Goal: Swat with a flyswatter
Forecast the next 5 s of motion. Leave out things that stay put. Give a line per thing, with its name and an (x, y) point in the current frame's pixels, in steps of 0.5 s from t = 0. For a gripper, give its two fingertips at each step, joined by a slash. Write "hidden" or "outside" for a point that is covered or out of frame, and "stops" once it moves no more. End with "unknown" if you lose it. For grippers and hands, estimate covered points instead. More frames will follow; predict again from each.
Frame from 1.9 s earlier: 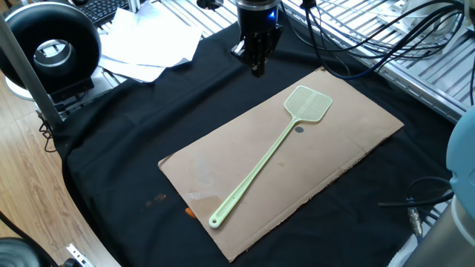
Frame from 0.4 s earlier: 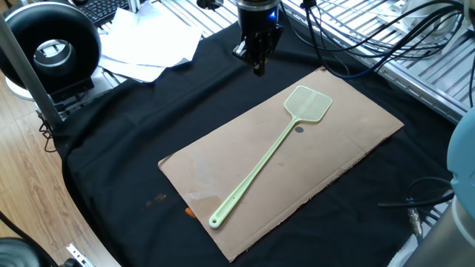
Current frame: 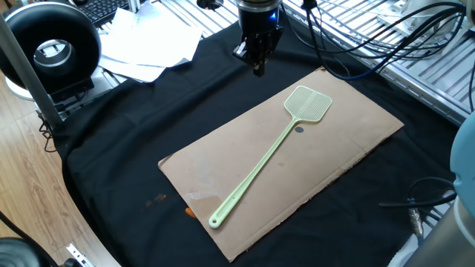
gripper: (258, 75)/(259, 74) (258, 75)/(258, 74) (259, 75)/(259, 75) (256, 81)/(257, 80) (256, 86)/(257, 85) (257, 89)/(257, 88) (257, 92)/(258, 91) (257, 94)/(257, 94) (256, 94)/(257, 93) (260, 92)/(261, 91) (259, 94)/(265, 90)

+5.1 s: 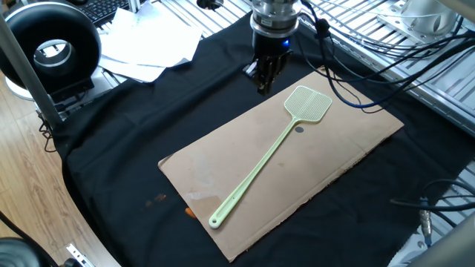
gripper: (260, 94)/(265, 91) (252, 102)/(261, 95) (246, 124)/(254, 116) (253, 140)/(259, 126) (263, 147)/(260, 125) (262, 148)/(257, 132) (265, 149)/(257, 131) (269, 153)/(256, 134) (268, 161)/(253, 141) (266, 172)/(250, 152) (267, 185)/(251, 166)

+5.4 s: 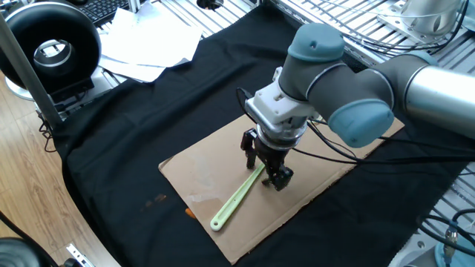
light green flyswatter: (275, 151) (282, 157) (286, 163) (287, 164) (287, 164) (287, 164) (287, 164) (290, 167) (295, 173) (299, 177) (301, 159)
gripper: (264, 184)/(255, 173) (258, 178)/(258, 177) (256, 172)/(256, 171) (266, 169)/(257, 154) (270, 173)/(260, 156) (275, 185)/(264, 167) (280, 193)/(268, 175) (279, 198)/(269, 182) (272, 193)/(270, 189) (269, 186)/(269, 185) (268, 163)/(268, 162)

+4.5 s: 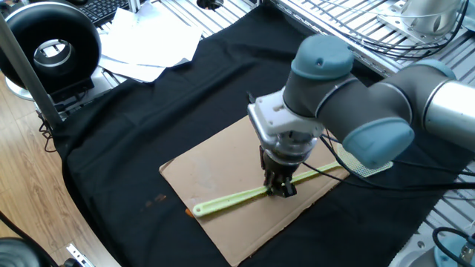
light green flyswatter: (299, 177) (301, 159) (302, 136) (301, 133) (293, 134) (275, 132) (257, 130) (255, 132) (253, 128) (250, 118) (243, 108)
gripper: (270, 189)/(270, 189) (269, 170)/(269, 169) (262, 144)/(262, 144) (258, 132)/(258, 132) (254, 128)/(254, 128) (239, 124)/(239, 124) (216, 121)/(216, 121) (213, 122)/(213, 121) (206, 120)/(206, 119) (207, 112)/(207, 111) (203, 102)/(203, 102)

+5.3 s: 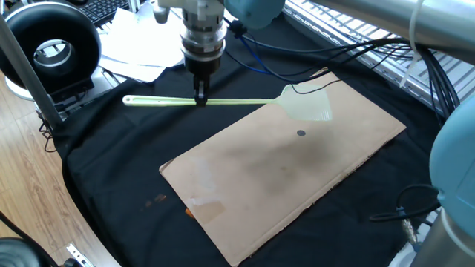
light green flyswatter: (238, 102) (229, 110) (219, 115) (212, 118) (215, 119) (220, 120) (225, 121) (232, 122) (246, 119) (258, 120) (272, 122)
gripper: (200, 104)/(200, 103) (194, 110)/(194, 109) (182, 113)/(182, 113) (180, 113)/(180, 113) (184, 114)/(184, 113) (188, 114)/(188, 114) (192, 116)/(193, 116) (197, 117)/(197, 117) (209, 116)/(210, 115) (221, 108)/(221, 108) (227, 109)/(227, 108)

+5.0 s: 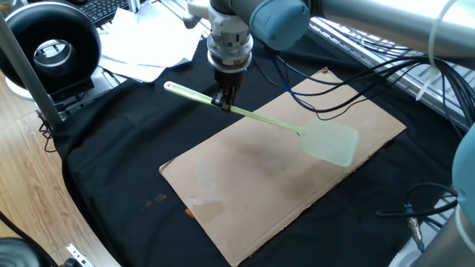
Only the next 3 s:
light green flyswatter: (272, 122) (273, 125) (275, 129) (277, 131) stops
gripper: (227, 109)/(227, 108) (228, 111)/(231, 108) (226, 122)/(238, 103) (232, 126)/(244, 102) (237, 126)/(248, 102) (243, 115)/(253, 96) (246, 107)/(256, 95)

